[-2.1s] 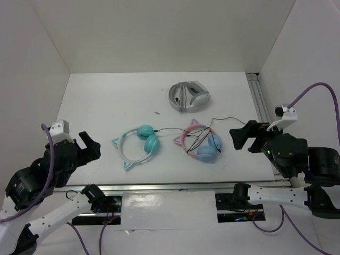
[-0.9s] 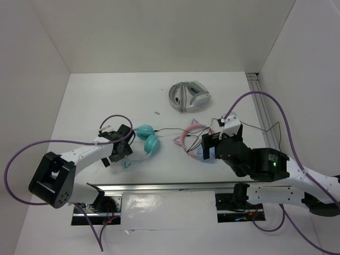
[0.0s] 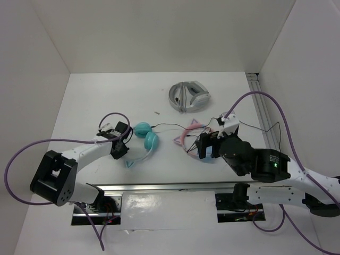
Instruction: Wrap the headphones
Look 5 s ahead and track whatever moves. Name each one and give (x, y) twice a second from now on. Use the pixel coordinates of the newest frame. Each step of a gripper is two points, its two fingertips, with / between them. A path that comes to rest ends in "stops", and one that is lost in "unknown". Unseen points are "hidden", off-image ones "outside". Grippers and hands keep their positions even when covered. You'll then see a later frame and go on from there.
teal cat-ear headphones with black cable: (138, 143) (131, 120) (111, 107) (104, 109) (110, 113) (148, 144) (164, 159) (168, 163) (167, 162) (160, 158) (156, 154)
robot's left gripper: (121, 155)/(122, 154) (109, 123)/(110, 122) (82, 114)/(83, 113) (72, 115)/(74, 114) (77, 118)/(79, 117) (128, 136)/(129, 136) (145, 144)/(146, 145) (151, 145)/(152, 146) (152, 145)/(153, 146) (145, 141)/(146, 142) (134, 135)/(135, 136)
robot's right gripper: (196, 141)/(216, 134) (178, 133)/(197, 125) (170, 118)/(191, 111) (186, 102)/(194, 100) (187, 107)/(187, 107) (195, 106)/(195, 106) (186, 111)/(186, 111) (177, 117)/(177, 117) (175, 120)/(175, 120) (171, 120)/(171, 120) (153, 128)/(153, 128)

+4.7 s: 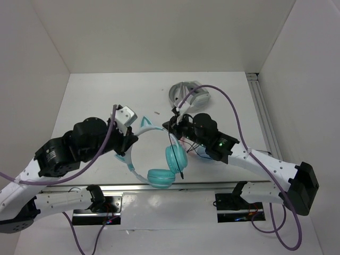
teal cat-ear headphones with black cable: (156, 156) (155, 152) (140, 128) (136, 108) (129, 95) (130, 98) (141, 129) (148, 158) (154, 166) (154, 169) (151, 166)
robot's left gripper: (137, 137)/(138, 138) (133, 133)/(134, 134) (115, 119)/(116, 119) (110, 110)/(111, 109) (94, 99)/(95, 98) (101, 98)/(103, 98) (113, 125)/(114, 125) (126, 149)/(127, 149) (131, 152)/(133, 153) (131, 155)/(132, 156) (128, 155)/(129, 155)
robot's right gripper: (163, 124)/(163, 124) (146, 135)/(147, 133) (143, 142)/(143, 140) (140, 157)/(140, 157) (136, 174)/(136, 174) (140, 185)/(140, 185) (140, 164)/(140, 164) (152, 155)/(152, 155) (169, 133)/(169, 133) (181, 110)/(183, 109) (179, 108)/(179, 108)

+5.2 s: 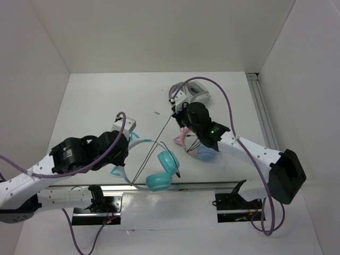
teal cat-ear headphones with black cable: (150, 164) (147, 157) (146, 151) (143, 151) (143, 150) (143, 149) (142, 148) (140, 146) (133, 139) (124, 122) (129, 117)
robot's left gripper: (126, 153)/(127, 153) (122, 144)/(123, 145) (122, 138)/(123, 138) (119, 138)/(120, 138) (119, 138)/(120, 138) (119, 137)/(120, 137) (117, 137)/(118, 137) (114, 135)/(115, 135) (108, 133)/(109, 134) (96, 125)/(97, 125) (98, 115)/(99, 114)
robot's right gripper: (175, 111)/(175, 111) (161, 126)/(162, 125) (154, 137)/(155, 136) (152, 141)/(152, 140) (151, 143)/(152, 141) (150, 145)/(152, 142) (150, 148)/(151, 146) (151, 149)/(152, 147) (153, 152)/(153, 152) (147, 161)/(147, 160) (146, 178)/(147, 177)

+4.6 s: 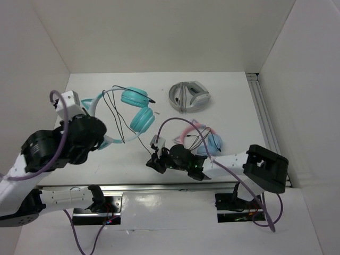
teal cat-ear headphones with black cable: (122, 116) (131, 117) (139, 129) (146, 154) (153, 162) (155, 163) (153, 164) (152, 169) (151, 165) (150, 148) (150, 136)
robot's left gripper: (95, 121)/(96, 121) (98, 114)/(100, 113) (121, 126)/(122, 126) (125, 144)/(126, 144) (139, 150)/(140, 151) (142, 150)/(143, 151) (135, 149)/(136, 149) (135, 154)/(136, 155) (131, 147)/(132, 148) (129, 139)/(130, 139) (127, 136)/(128, 135)
robot's right gripper: (146, 164)/(146, 163) (147, 176)/(147, 175) (148, 166)/(148, 165) (162, 161)/(162, 160) (170, 145)/(171, 144) (172, 139)/(173, 138) (171, 138)/(175, 135) (173, 136)/(181, 130) (185, 124)/(198, 120) (184, 125)/(202, 121) (180, 131)/(198, 125)

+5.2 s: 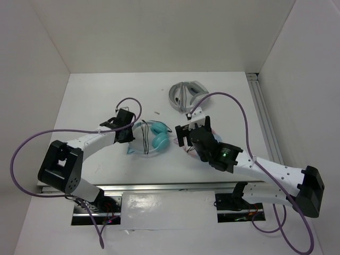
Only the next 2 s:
robot's left gripper: (129, 139)/(129, 139) (131, 144)/(132, 144) (125, 145)/(140, 143) (120, 140)/(137, 137) (107, 148)/(123, 148)
robot's right gripper: (180, 131)/(197, 125) (178, 134)/(195, 127) (177, 135)/(194, 128) (174, 133)/(193, 127) (192, 140)/(211, 134)

